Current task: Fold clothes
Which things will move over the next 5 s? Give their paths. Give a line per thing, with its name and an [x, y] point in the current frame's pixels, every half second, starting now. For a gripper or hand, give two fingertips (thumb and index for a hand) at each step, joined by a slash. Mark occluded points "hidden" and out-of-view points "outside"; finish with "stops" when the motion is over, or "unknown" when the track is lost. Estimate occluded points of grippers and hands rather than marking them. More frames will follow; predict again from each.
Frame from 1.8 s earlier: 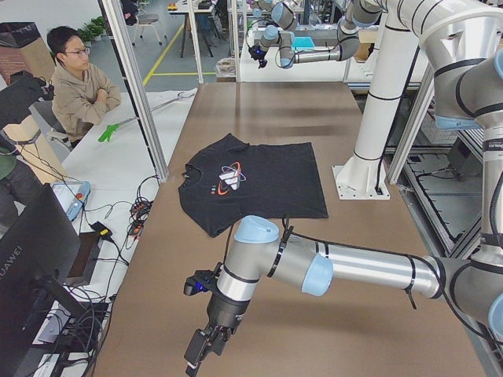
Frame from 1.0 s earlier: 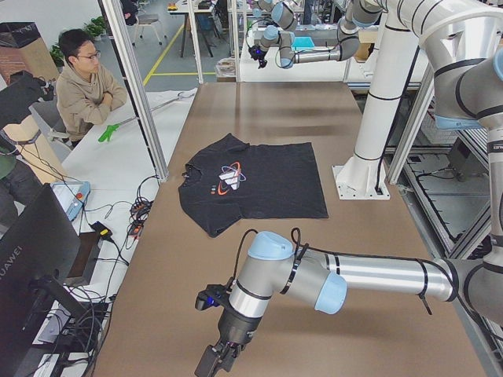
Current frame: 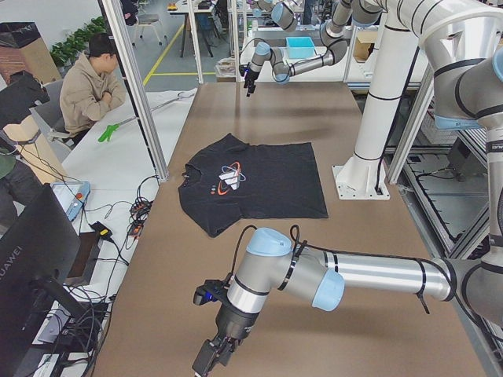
left gripper: [195, 375]/[201, 375] [194, 375]/[200, 375] [193, 375]/[199, 375] [192, 375]/[198, 375] [191, 375]/[197, 375] [190, 375]/[196, 375] [190, 375]/[196, 375] [191, 375]/[198, 375] [193, 375]/[199, 375] [200, 339]/[206, 340] [207, 296]/[212, 297]
right gripper: [247, 96]/[250, 96] [243, 110]/[246, 110] [239, 124]/[242, 124] [234, 134]/[237, 134] [232, 134]/[235, 134] [230, 134]/[233, 134] [229, 135]/[231, 135] [229, 140]/[231, 140] [229, 145]/[231, 145] [230, 147]/[232, 147] [231, 148]/[234, 148]
hand on the left: [105, 93]/[110, 96] [107, 94]/[112, 96] [108, 95]/[113, 97] [111, 95]/[116, 98] [126, 98]/[132, 100] [141, 100]/[148, 103] [148, 101]/[155, 104] [129, 98]/[135, 101] [111, 96]/[116, 99] stops

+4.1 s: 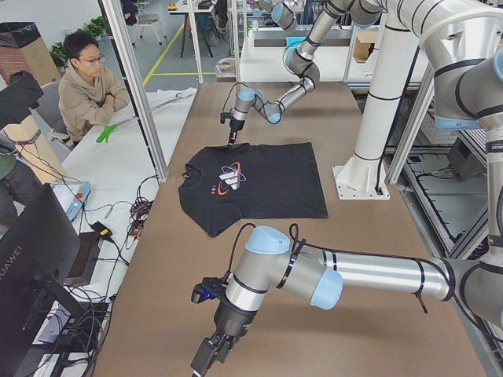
left gripper: [193, 375]/[200, 375] [201, 334]/[207, 334] [208, 290]/[213, 292] [212, 259]/[217, 261] [208, 248]/[214, 250] [206, 239]/[212, 241] [204, 238]/[211, 239] [202, 236]/[209, 238] [202, 235]/[208, 237] [203, 234]/[208, 236] [205, 228]/[208, 229]
right gripper: [229, 146]/[231, 146] [230, 147]/[233, 147] [231, 148]/[234, 148] [233, 150]/[237, 150] [238, 151]/[241, 151] [241, 152]/[244, 152] stops

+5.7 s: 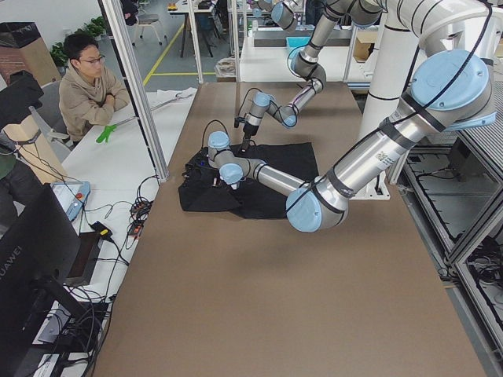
left gripper: [214, 185]/[216, 186] [216, 188]/[220, 189] [218, 191]/[223, 191] [230, 195]/[235, 196] [242, 202]/[246, 203] [246, 206]/[250, 207] [253, 205]/[257, 206] [266, 204]/[270, 205] [280, 203]/[283, 204] [284, 204]/[288, 205] [288, 205]/[292, 206]
right gripper: [242, 152]/[245, 152] [242, 152]/[245, 152] [242, 152]/[245, 152] [242, 152]/[245, 152] [243, 152]/[246, 152] [247, 151]/[250, 151] [254, 149]/[257, 149] [273, 146]/[276, 146] [296, 143]/[299, 143] [302, 143]/[305, 143] [306, 143]/[309, 143]
hand on the left: [108, 96]/[113, 98] [108, 96]/[113, 98] [108, 96]/[113, 98] [108, 96]/[113, 98] [108, 96]/[113, 98] [106, 90]/[111, 90] [101, 76]/[105, 71] [98, 73]/[103, 67] stops

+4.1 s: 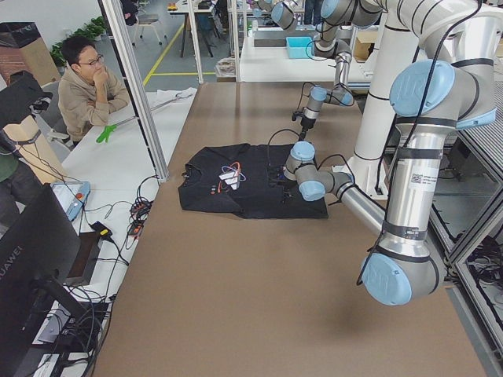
left gripper: [281, 203]/[285, 203] [285, 204]/[289, 205] [288, 206]/[292, 206] [292, 207]/[296, 208] [315, 216]/[320, 218] [322, 219]/[327, 220] [327, 219]/[331, 221] [326, 217]/[330, 218] [326, 215]/[329, 217] [326, 215]/[328, 216] [326, 211]/[328, 213]
right gripper: [299, 143]/[302, 143] [302, 143]/[306, 143] [306, 143]/[309, 143] [310, 144]/[313, 144] stops
hand on the left: [96, 74]/[101, 68] [96, 74]/[102, 67] [96, 73]/[102, 67] [97, 73]/[102, 67] [103, 75]/[106, 70] [106, 87]/[110, 86] [108, 96]/[113, 98] stops

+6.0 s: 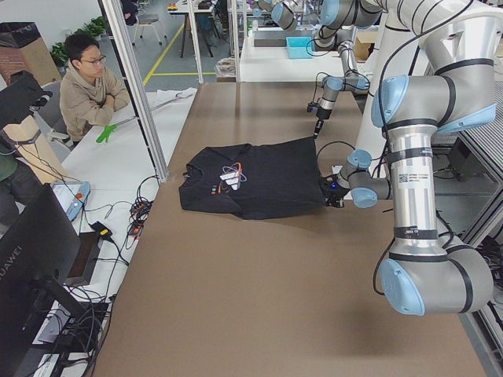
black printed T-shirt: [254, 180] [252, 180] [249, 181] [239, 182] [227, 183] stops
left gripper: [325, 204]/[327, 206] [313, 199]/[316, 201] [302, 195]/[305, 196] [264, 194]/[268, 195] [222, 194]/[225, 195] [210, 200]/[214, 201] [201, 207]/[204, 207] [198, 211]/[202, 213] [195, 215]/[200, 218] stops
right gripper: [314, 137]/[316, 137] [308, 133]/[310, 133] [303, 129]/[305, 129] [269, 126]/[272, 126] [231, 122]/[234, 122] [222, 127]/[224, 127] [215, 134]/[217, 134] [218, 134]/[220, 135] [222, 136]/[225, 136] [239, 141]/[242, 142] [255, 144]/[259, 144]

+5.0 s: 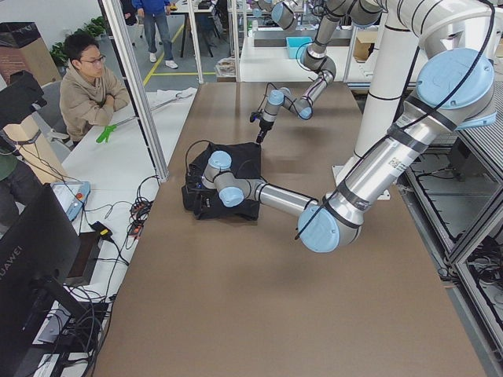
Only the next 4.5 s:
black printed T-shirt: [224, 181] [224, 181] [224, 181] [224, 181] [227, 181] [243, 178] [264, 174] [284, 170] stops
left gripper: [196, 216]/[201, 218] [197, 216]/[202, 218] [197, 216]/[202, 218] [198, 216]/[202, 218] [199, 215]/[204, 217] [202, 212]/[209, 213] [206, 210]/[213, 211] [212, 209]/[219, 210] [232, 208]/[239, 210] [250, 207]/[255, 210]
right gripper: [256, 145]/[259, 145] [256, 145]/[259, 145] [256, 146]/[259, 146] [256, 146]/[259, 146] [261, 144]/[264, 144] [287, 138]/[289, 138] [307, 141]/[310, 141] [325, 143]/[329, 143] [320, 145]/[324, 145] [315, 146]/[319, 146]

